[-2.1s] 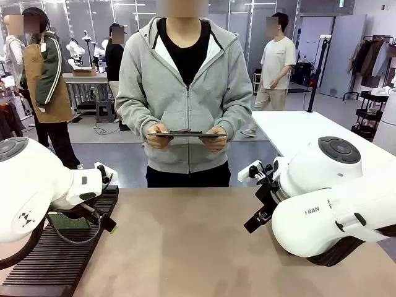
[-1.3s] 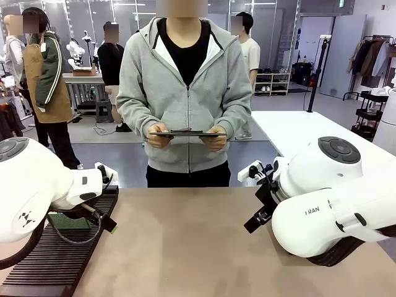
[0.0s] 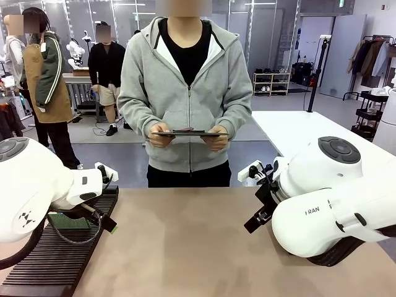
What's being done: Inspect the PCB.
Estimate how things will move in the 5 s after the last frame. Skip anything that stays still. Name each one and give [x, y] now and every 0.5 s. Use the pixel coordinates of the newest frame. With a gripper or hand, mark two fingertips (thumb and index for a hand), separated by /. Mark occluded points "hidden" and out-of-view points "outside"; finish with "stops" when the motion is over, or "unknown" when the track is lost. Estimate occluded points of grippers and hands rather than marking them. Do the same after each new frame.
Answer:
robot's left gripper: [113, 230]/[93, 216] [105, 222]/[88, 212] [71, 202]/[60, 201] [44, 198]/[39, 211] [19, 186]/[19, 211] outside [7, 189]/[8, 219] [6, 190]/[7, 220] [6, 190]/[7, 220] [6, 190]/[8, 219] [16, 193]/[15, 205]
robot's right gripper: [269, 213]/[249, 228] [276, 212]/[255, 223] [302, 201]/[285, 203] [333, 210]/[324, 196] [366, 219]/[366, 192] [381, 218]/[383, 185] [381, 217]/[384, 183] stops

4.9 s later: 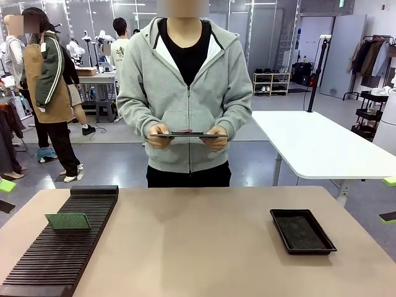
robot's left gripper: [14, 192]/[13, 208] [27, 196]/[25, 194] [29, 198]/[27, 195] [33, 200]/[35, 188] [34, 208]/[42, 188] [38, 220]/[45, 198] [38, 223]/[45, 200] [41, 223]/[50, 199] [44, 224]/[54, 202] [48, 226]/[57, 204] [51, 225]/[56, 215]

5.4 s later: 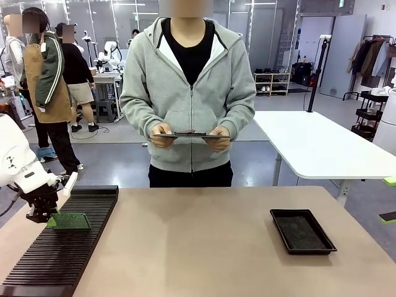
green circuit board: [68, 222] [68, 221] [67, 218] [63, 209] [64, 203] [69, 197] [69, 197] [81, 188] [94, 171] [106, 156] [110, 157]
robot's left gripper: [53, 225]/[57, 217] [55, 222]/[56, 222] [54, 221]/[54, 221] [48, 211]/[48, 211] [49, 208]/[49, 208] [56, 207]/[57, 207] [56, 208]/[56, 207] [68, 204]/[68, 203] [86, 175]/[86, 175] [104, 169]/[104, 169] [106, 168]/[106, 169]

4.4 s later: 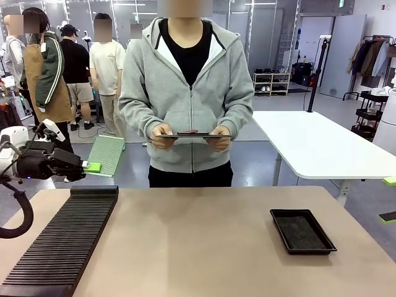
green circuit board: [105, 156] [109, 156] [119, 154] [127, 151] stops
black clipboard with paper: [193, 135] [194, 133] [196, 133] [198, 134] [197, 135] [195, 137] [197, 136] [200, 135] [203, 132] [207, 126] [208, 126]
hand on the left: [171, 133]/[176, 139] [171, 131]/[177, 137] [173, 131]/[179, 137] [174, 132]/[180, 137] [174, 132]/[180, 138] [173, 133]/[178, 140] [172, 131]/[177, 140] [164, 130]/[170, 140] [127, 136]/[136, 143] [131, 143]/[119, 145] [131, 143]/[119, 145]
hand on the right: [212, 133]/[206, 139] [212, 131]/[206, 137] [214, 131]/[207, 137] [215, 132]/[209, 137] [216, 133]/[209, 138] [217, 134]/[210, 140] [219, 134]/[212, 140] [221, 132]/[213, 138] [224, 128]/[214, 135] [223, 121]/[213, 131] [224, 121]/[213, 132]
robot's left gripper: [101, 169]/[102, 169] [106, 168]/[106, 169] [116, 167]/[117, 167] [126, 158]/[126, 158] stops

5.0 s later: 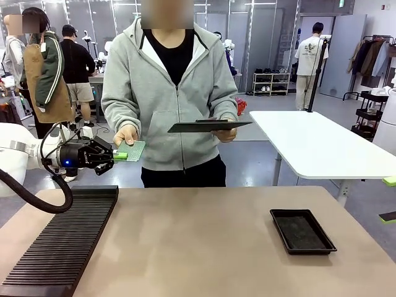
green circuit board: [130, 151] [130, 150] [131, 148] [132, 146] [132, 145] [138, 140] [160, 115] [181, 100] [187, 100] stops
black clipboard with paper: [208, 126] [196, 135] [189, 141] [189, 143] [190, 144] [192, 145] [192, 145] [191, 143] [190, 141] stops
hand on the left: [131, 143]/[119, 145] [131, 143]/[119, 145] [132, 141]/[120, 143] [133, 139]/[121, 141] [134, 138]/[121, 140] [138, 134]/[125, 136] [155, 115]/[152, 120] [167, 104]/[172, 105] [171, 103]/[177, 98] [171, 102]/[177, 96] [171, 102]/[175, 99]
hand on the right: [224, 121]/[213, 132] [218, 131]/[211, 139] [215, 138]/[210, 145] [215, 139]/[211, 147] [215, 140]/[212, 148] [217, 141]/[214, 150] [217, 141]/[215, 150] [217, 140]/[215, 149] stops
robot's left gripper: [128, 157]/[128, 158] [127, 152]/[128, 161] [123, 145]/[126, 165] [122, 143]/[125, 166] [122, 143]/[125, 166] [122, 143]/[125, 166] [122, 143]/[125, 166] [121, 144]/[124, 167] [96, 148]/[97, 166] [44, 167]/[53, 187] [13, 179]/[27, 202]

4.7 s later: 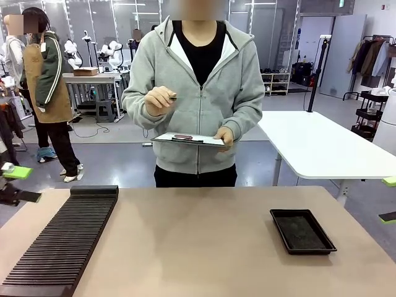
green circuit board: [185, 98] [185, 102] [184, 106] [184, 110] [185, 106] [187, 103] [189, 101] [194, 105] [199, 115] [204, 125] [206, 128]
black clipboard with paper: [189, 140] [188, 140] [186, 140] [185, 140] [188, 141] [191, 142] [194, 143] [198, 143] [200, 143] stops
hand on the left: [170, 101]/[176, 95] [171, 103]/[174, 101] [173, 105]/[173, 106] [174, 106]/[171, 112] [178, 104]/[178, 110] [182, 101]/[185, 107] [185, 99]/[191, 106] [186, 103]/[197, 111] [194, 111]/[199, 120] [201, 120]/[201, 130] [203, 122]/[202, 133]
hand on the right: [216, 137]/[215, 147] [215, 137]/[215, 146] [214, 137]/[214, 145] [213, 136]/[214, 145] [214, 137]/[214, 146] [215, 138]/[214, 147] [216, 139]/[213, 148] [218, 139]/[213, 147] [220, 139]/[216, 147] [223, 139]/[219, 147] [224, 139]/[221, 147]
robot's left gripper: [26, 176]/[38, 198] [15, 179]/[29, 202] stops
robot's right gripper: [382, 218]/[386, 183] [382, 218]/[386, 183] [382, 218]/[386, 183] [382, 218]/[386, 183] [382, 218]/[386, 183] [382, 218]/[386, 183] [382, 218]/[386, 183] [382, 218]/[386, 183] [382, 218]/[386, 183] [382, 218]/[386, 183] [375, 213]/[380, 177]

